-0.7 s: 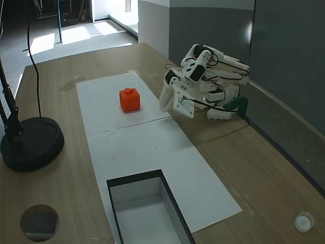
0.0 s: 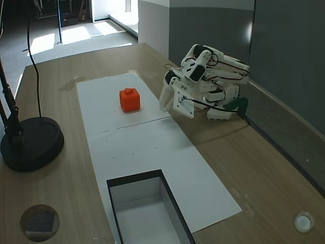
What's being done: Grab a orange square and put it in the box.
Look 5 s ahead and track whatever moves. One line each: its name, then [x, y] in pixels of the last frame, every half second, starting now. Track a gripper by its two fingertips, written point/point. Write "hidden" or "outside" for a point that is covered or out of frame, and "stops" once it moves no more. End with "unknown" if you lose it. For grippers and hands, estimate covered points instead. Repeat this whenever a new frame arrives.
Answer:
orange cube: [129, 100] [129, 100] [129, 100] [129, 100] [129, 100] [129, 100] [129, 102] [127, 110] [126, 119] [135, 135] [151, 157]
white robot gripper: [161, 109]/[164, 112] [144, 95]/[155, 105] [132, 78]/[148, 95] [124, 67]/[145, 85] [116, 91]/[139, 97] [115, 98]/[138, 103] [114, 100]/[136, 103] [112, 107]/[135, 106] [110, 115]/[135, 109] [119, 132]/[143, 123] [136, 157]/[156, 143]

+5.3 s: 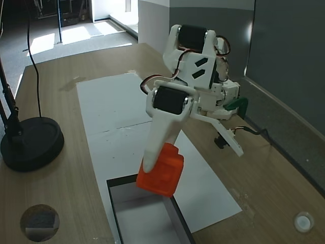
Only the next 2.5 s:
orange cube: [160, 170] [148, 185] [135, 200] [128, 209] [130, 209] [132, 209]
white robot gripper: [147, 171]/[164, 156] [153, 112]/[164, 104] [159, 54]/[164, 53] [161, 25]/[162, 29] [157, 41]/[158, 45] [152, 58]/[153, 61]

